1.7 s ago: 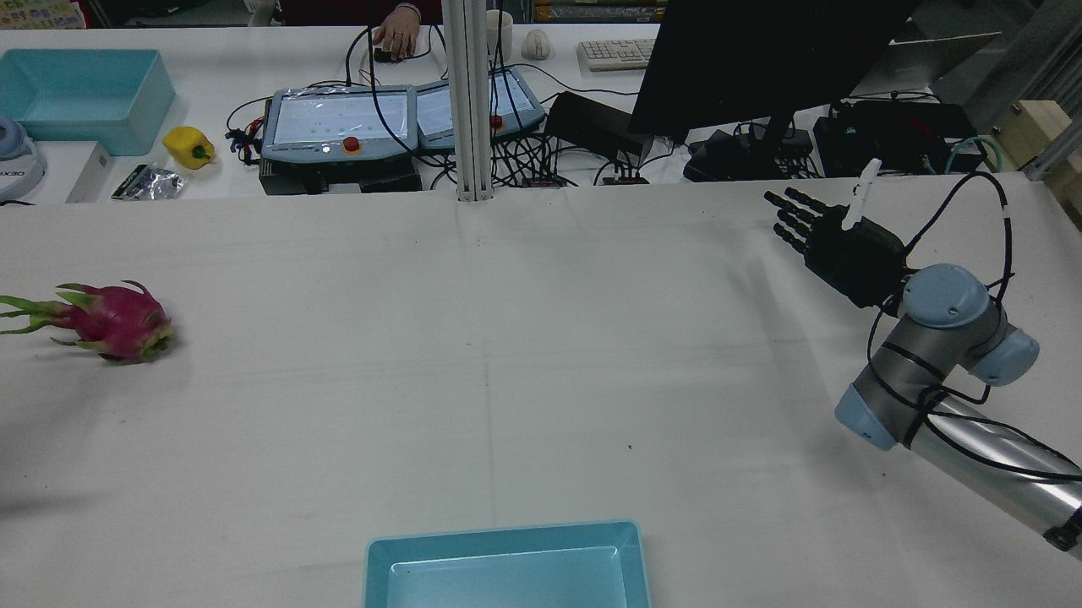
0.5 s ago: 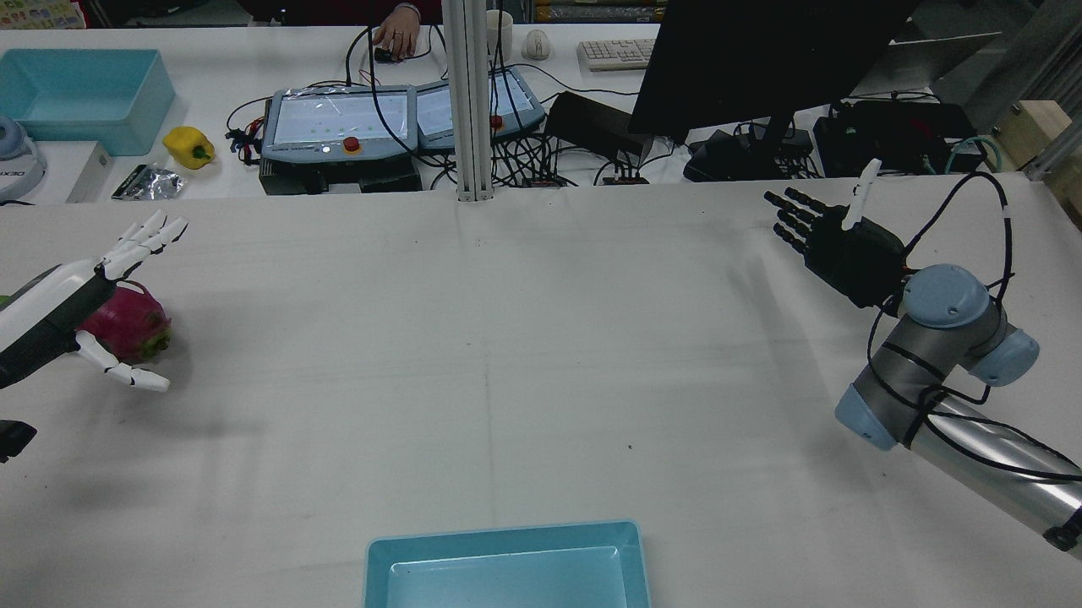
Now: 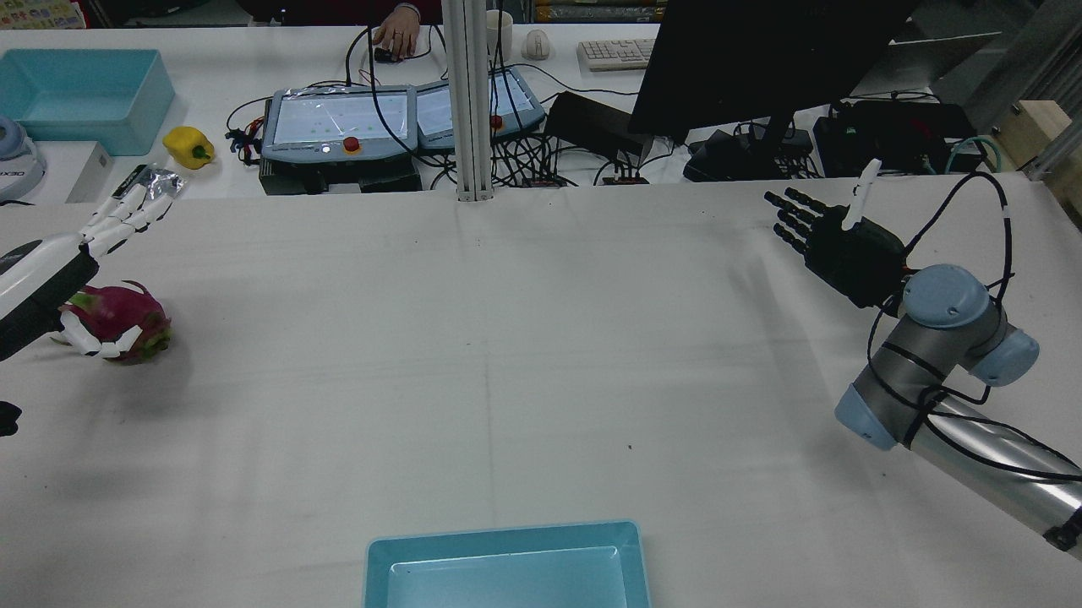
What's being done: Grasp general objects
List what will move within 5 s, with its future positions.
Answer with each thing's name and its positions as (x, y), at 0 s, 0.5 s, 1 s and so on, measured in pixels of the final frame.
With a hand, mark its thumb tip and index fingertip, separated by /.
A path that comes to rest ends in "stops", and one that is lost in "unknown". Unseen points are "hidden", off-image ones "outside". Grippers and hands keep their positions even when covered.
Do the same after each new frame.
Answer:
left robot hand, white: (137, 331)/(172, 184) (152, 348)/(176, 184) (175, 371)/(196, 208) (192, 379)/(216, 223) (189, 378)/(213, 224) (182, 381)/(206, 231) (181, 383)/(204, 236) (175, 382)/(196, 237) (169, 384)/(186, 240) (169, 365)/(187, 252) (165, 341)/(181, 268)

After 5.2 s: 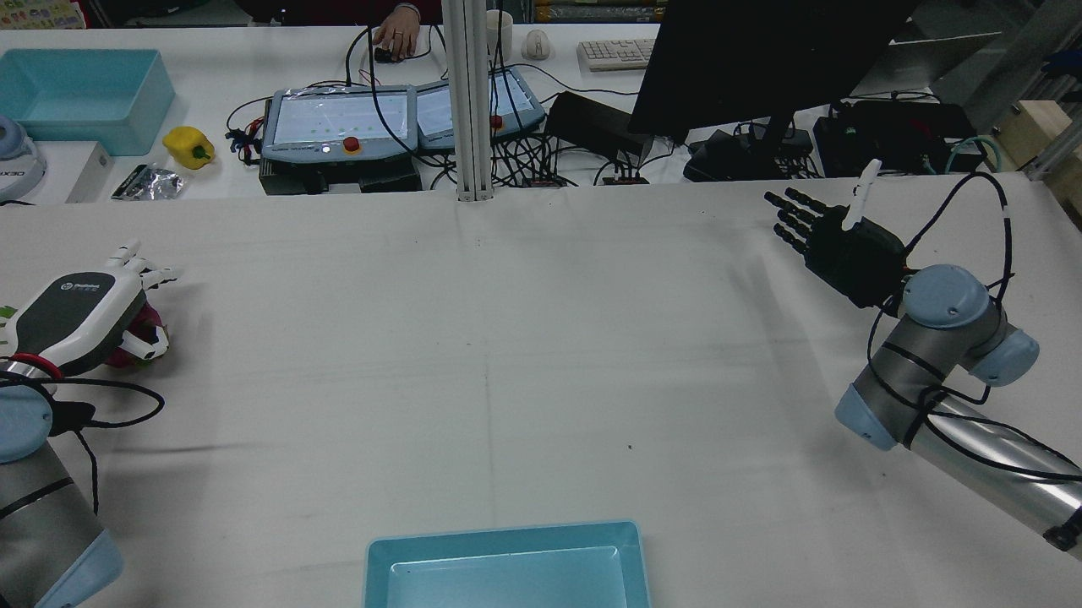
pink dragon fruit: (108, 328) (109, 328) (110, 328) (104, 324) (93, 321) (86, 322) stops
left robot hand, white: (162, 333)/(176, 275) (166, 353)/(182, 259) (171, 373)/(188, 244) (152, 371)/(183, 242) (127, 360)/(172, 247) (137, 353)/(166, 250) (132, 350)/(160, 248) (133, 351)/(157, 253) (133, 352)/(159, 256) (110, 360)/(151, 299) (112, 368)/(137, 329)

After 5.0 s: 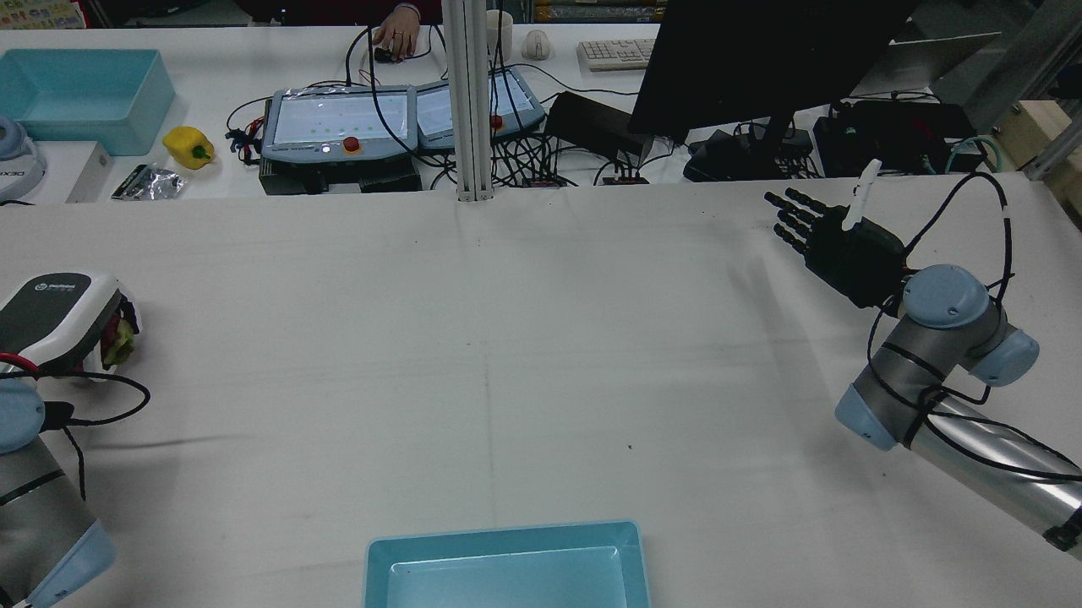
pink dragon fruit: (79, 326) (78, 305) (107, 294) (168, 300) (233, 315) (315, 350) (407, 421) (474, 482) (507, 522) (534, 559) (543, 559)
left robot hand, white: (112, 368)/(137, 329) (106, 348)/(133, 307) (131, 337)/(163, 292) (184, 346)/(221, 297) (248, 355)/(280, 314) (315, 395)/(344, 352) (398, 472)/(431, 425) (459, 540)/(497, 491) (477, 577)/(533, 543) (487, 606)/(563, 593) (535, 606)/(677, 525)

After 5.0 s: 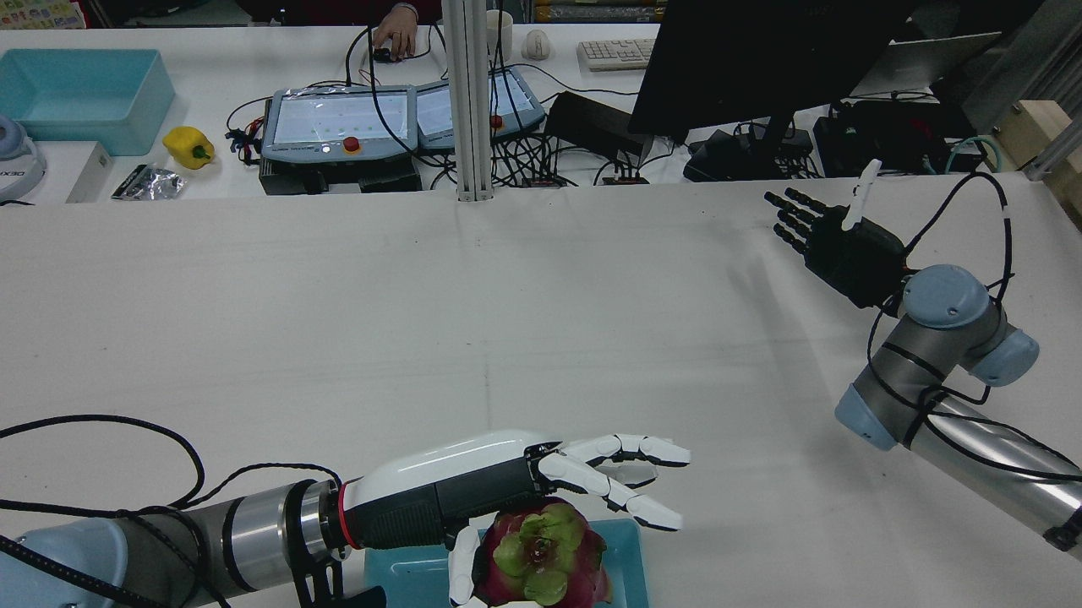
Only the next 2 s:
pink dragon fruit: (543, 559) (546, 561) (546, 562) (540, 581) (534, 598)
left robot hand, white: (536, 606)/(680, 524) (538, 605)/(680, 430) stops

